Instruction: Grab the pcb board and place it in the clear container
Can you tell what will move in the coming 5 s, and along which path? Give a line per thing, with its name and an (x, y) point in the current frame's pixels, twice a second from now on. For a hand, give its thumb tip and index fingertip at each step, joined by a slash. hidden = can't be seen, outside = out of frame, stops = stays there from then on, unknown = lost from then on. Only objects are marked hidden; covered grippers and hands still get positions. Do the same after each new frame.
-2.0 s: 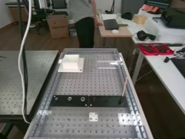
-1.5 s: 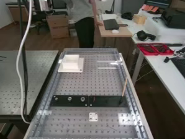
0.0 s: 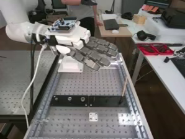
five-fingered robot hand: (102, 48)/(117, 50) (96, 60)/(111, 67) (94, 65)/(108, 81) (97, 70)/(102, 86) (98, 75)/(98, 86) (94, 85)/(93, 94) (94, 90)/(94, 97) (94, 92)/(93, 99) (94, 93)/(93, 101) (94, 94)/(93, 102) (94, 95)/(94, 102)
human hand in black glove on the left: (93, 2)/(97, 4) (94, 6)/(97, 8) (95, 7)/(98, 10) (97, 9)/(97, 13) (95, 12)/(96, 16) (95, 15)/(95, 19) (95, 16)/(95, 20) (95, 17)/(95, 21) (95, 17)/(95, 21) stops

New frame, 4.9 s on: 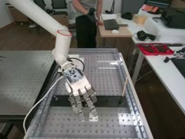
five-fingered robot hand: (94, 94)/(94, 102) (94, 96)/(95, 103) (94, 96)/(95, 102) (95, 95)/(95, 102) (94, 95)/(95, 102) (94, 96)/(95, 103) (94, 96)/(95, 102) (94, 95)/(96, 101) (96, 84)/(99, 88) (99, 69)/(102, 73) (103, 56)/(109, 57)
human hand in black glove on the left: (96, 18)/(96, 22) (96, 19)/(96, 23) (96, 19)/(96, 23) (96, 19)/(96, 23) (96, 19)/(97, 23) (96, 19)/(97, 23) (96, 19)/(97, 22) (96, 18)/(97, 22) (97, 14)/(98, 17) (97, 9)/(99, 11) (97, 5)/(100, 6)

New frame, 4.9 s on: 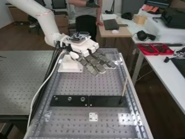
five-fingered robot hand: (101, 58)/(106, 60) (109, 48)/(117, 47) (116, 40)/(127, 41) (116, 45)/(126, 47) (115, 49)/(125, 52) (114, 50)/(124, 53) (113, 50)/(122, 53) (112, 49)/(121, 53) (105, 41)/(116, 45) (95, 32)/(108, 34) (86, 29)/(100, 30)
human hand in black glove on the left: (97, 5)/(100, 7) (98, 3)/(101, 5) (99, 3)/(102, 5) (98, 6)/(102, 8) (98, 8)/(102, 10) (98, 9)/(101, 11) (97, 8)/(101, 10) (97, 7)/(101, 9) (93, 4)/(97, 5) (90, 0)/(94, 1) outside
bare human hand on the right: (97, 26)/(103, 25) (97, 26)/(103, 25) (97, 26)/(103, 25) (97, 26)/(103, 25) (97, 26)/(103, 25) (97, 25)/(103, 25) (97, 23)/(102, 23) (96, 21)/(100, 21) (100, 22)/(105, 23) (104, 25)/(110, 25) (104, 25)/(110, 25)

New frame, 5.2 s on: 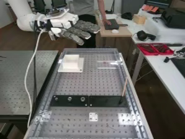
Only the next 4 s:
five-fingered robot hand: (85, 27)/(99, 28) (84, 24)/(99, 24) (84, 23)/(99, 22) (84, 21)/(99, 20) (85, 20)/(100, 19) (86, 20)/(100, 19) (86, 20)/(101, 20) (87, 21)/(101, 21) (88, 22)/(102, 23)
bare human hand on the right: (104, 25)/(110, 25) (104, 25)/(110, 25) (104, 25)/(110, 25) (104, 25)/(110, 25) (104, 25)/(110, 25) (104, 25)/(110, 25) (102, 25)/(108, 25) (99, 25)/(105, 25) (97, 26)/(102, 25)

